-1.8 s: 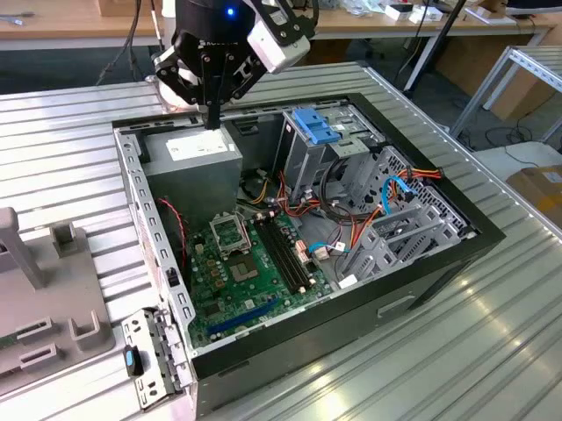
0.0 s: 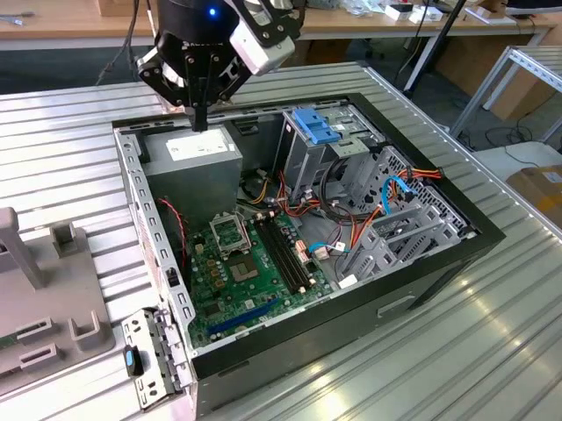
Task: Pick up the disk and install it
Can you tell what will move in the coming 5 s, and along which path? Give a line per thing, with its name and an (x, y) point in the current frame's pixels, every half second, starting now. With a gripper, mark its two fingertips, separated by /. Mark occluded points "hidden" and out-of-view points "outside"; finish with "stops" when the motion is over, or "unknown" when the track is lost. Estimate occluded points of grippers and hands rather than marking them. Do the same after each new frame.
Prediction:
gripper: (200, 130)/(200, 130) (194, 131)/(194, 131) (192, 131)/(191, 131) (186, 132)/(185, 132) (180, 133)/(180, 133) (176, 134)/(176, 134) (169, 135)/(169, 135) (163, 136)/(162, 136) (156, 137)/(156, 138) (149, 139)/(149, 139) (138, 141)/(137, 141)

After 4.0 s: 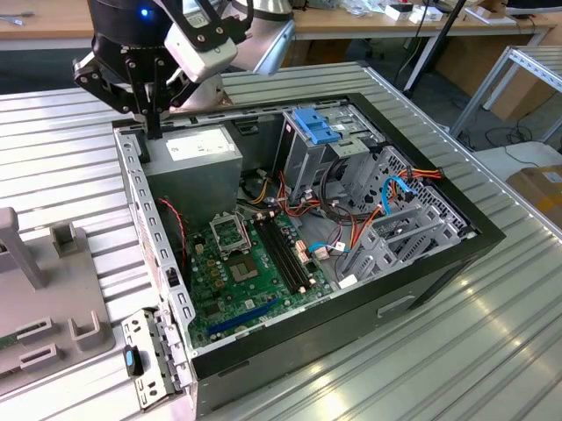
gripper: (156, 137)/(156, 138) (149, 139)/(149, 139) (138, 141)/(137, 141) (126, 143)/(126, 143) (104, 147)/(104, 147) (88, 150)/(88, 150) (85, 150)/(84, 151) (59, 156)/(58, 156) (33, 161)/(33, 161) (12, 165)/(11, 165) outside

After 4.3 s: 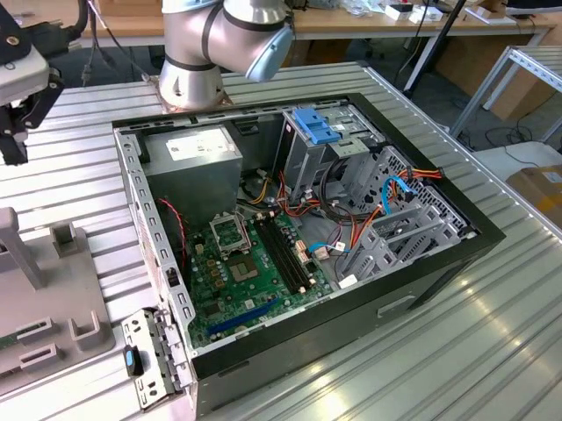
gripper: (23, 163)/(23, 163) (1, 167)/(1, 168) outside outside outside outside outside outside outside outside outside

